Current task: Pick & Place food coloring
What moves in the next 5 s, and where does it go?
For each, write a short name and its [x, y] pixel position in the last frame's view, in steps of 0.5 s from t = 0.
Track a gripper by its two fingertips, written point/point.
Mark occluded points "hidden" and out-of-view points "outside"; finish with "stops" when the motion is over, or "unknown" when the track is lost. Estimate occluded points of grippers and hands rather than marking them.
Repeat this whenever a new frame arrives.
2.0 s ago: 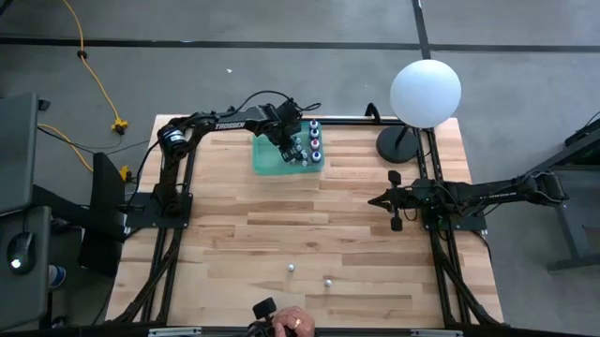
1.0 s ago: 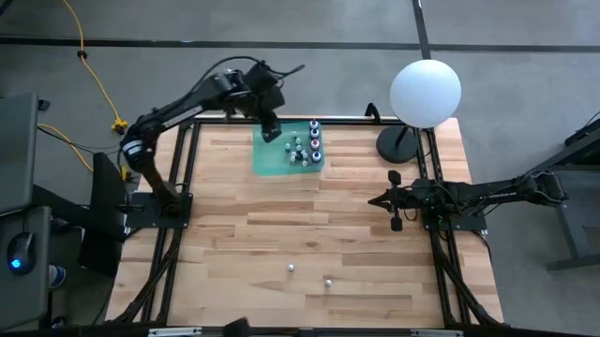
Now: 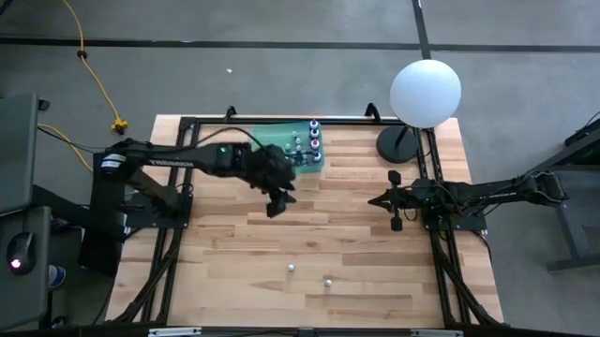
left gripper: [294, 188]/[296, 201] [319, 228]/[316, 240] [330, 262]/[324, 272] [331, 275]/[324, 284] [331, 278]/[323, 286] [330, 279]/[324, 285] [332, 275]/[327, 279] [336, 266]/[332, 271] [337, 256]/[334, 260] [324, 237]/[323, 242] [308, 206]/[307, 210]

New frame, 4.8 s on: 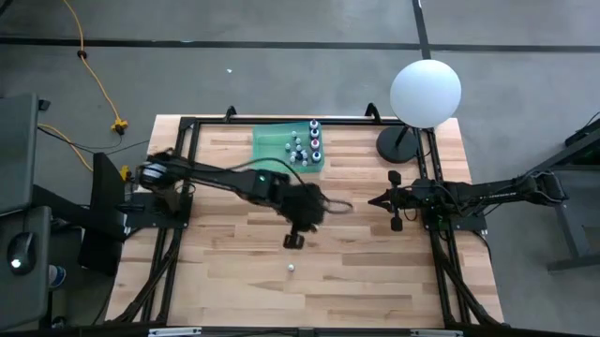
left gripper: [317, 226]/[316, 230] [295, 176]/[293, 180] [280, 143]/[276, 147] [272, 133]/[268, 136] [275, 136]/[271, 140] [280, 142]/[276, 146] [283, 144]/[278, 148] [283, 142]/[280, 148] [284, 138]/[283, 146] [285, 133]/[286, 144] [303, 169]/[302, 181]

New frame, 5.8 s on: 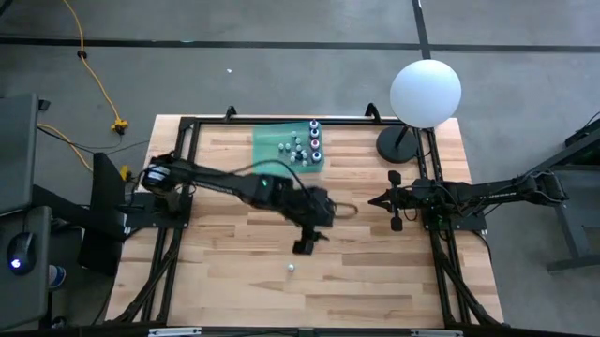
left gripper: [332, 227]/[328, 240] [310, 252]/[307, 263] [301, 258]/[298, 268] [293, 263]/[290, 272] [293, 265]/[291, 271] [294, 261]/[292, 266] [296, 255]/[294, 260] [297, 250]/[296, 255] [284, 216]/[283, 221] [270, 183]/[269, 188] [263, 156]/[262, 161]

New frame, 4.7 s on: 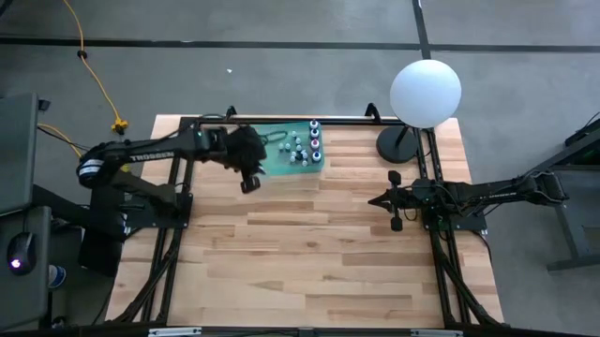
left gripper: [264, 169]/[263, 174] [262, 147]/[261, 152] [268, 150]/[267, 155] [275, 153]/[274, 158] [282, 156]/[280, 161] [283, 155]/[280, 162] [283, 154]/[280, 163] [284, 154]/[280, 164] [293, 142]/[290, 154] [289, 189]/[287, 197] [271, 201]/[271, 204]

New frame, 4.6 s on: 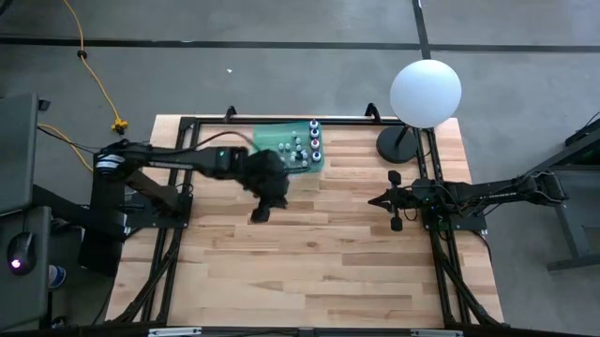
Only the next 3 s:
left gripper: [288, 201]/[286, 208] [267, 200]/[267, 203] [248, 199]/[248, 202] [233, 197]/[233, 200] [234, 194]/[234, 196] [236, 193]/[236, 195] [238, 196]/[238, 198]

